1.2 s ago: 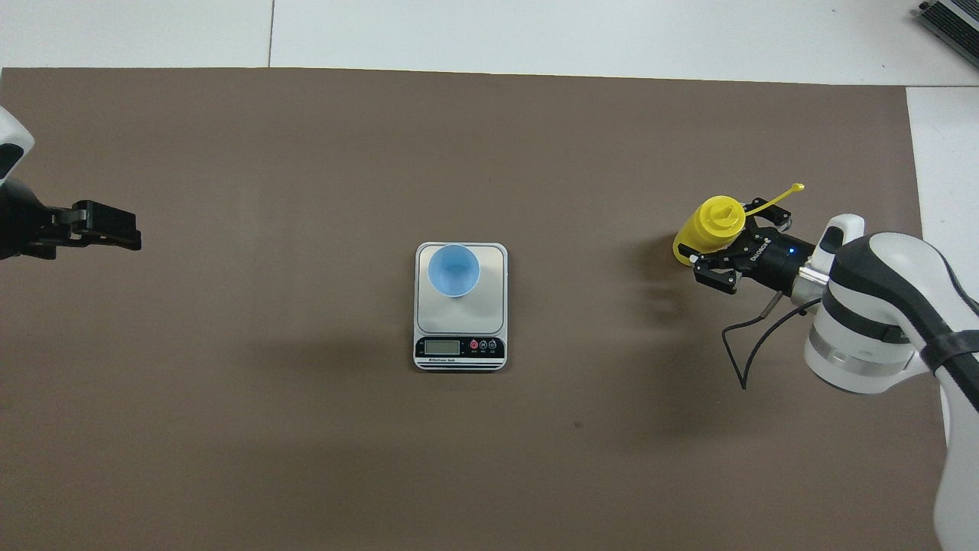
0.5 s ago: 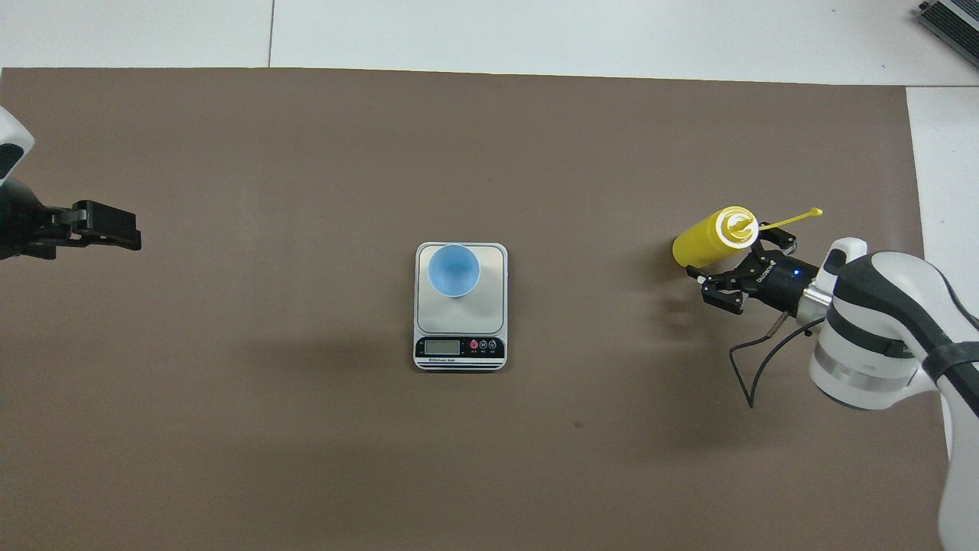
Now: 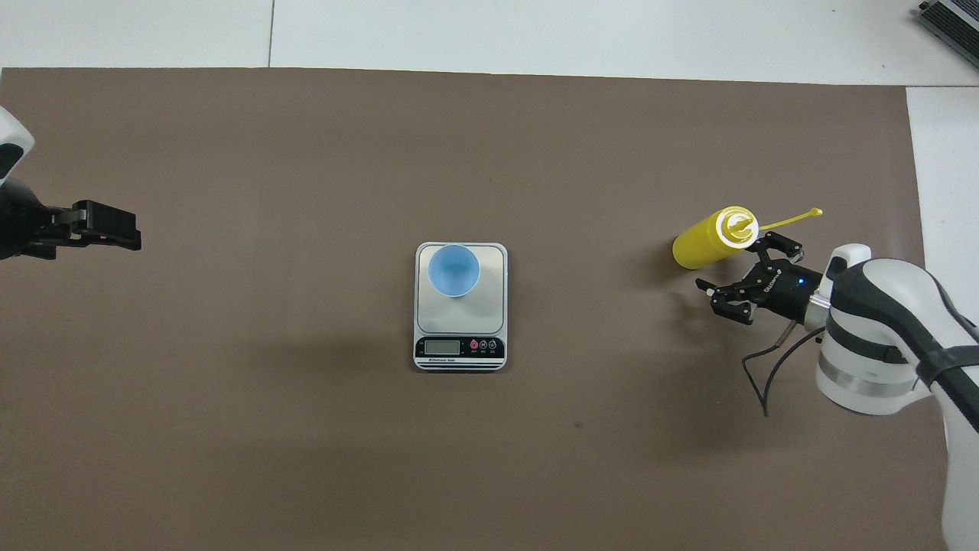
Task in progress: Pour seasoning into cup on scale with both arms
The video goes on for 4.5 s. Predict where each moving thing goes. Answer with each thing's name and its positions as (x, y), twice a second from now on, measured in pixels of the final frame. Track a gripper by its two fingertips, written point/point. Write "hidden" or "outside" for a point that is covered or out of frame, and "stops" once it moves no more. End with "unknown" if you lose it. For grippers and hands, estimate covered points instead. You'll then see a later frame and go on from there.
robot's right gripper: (732, 240)/(699, 280) (765, 248)/(734, 290) (806, 245)/(771, 286) (834, 213)/(800, 262) (853, 204)/(814, 249) (858, 206)/(806, 242) (855, 209)/(792, 229) (882, 215)/(806, 217) (911, 218)/(826, 211) (912, 246)/(826, 233)

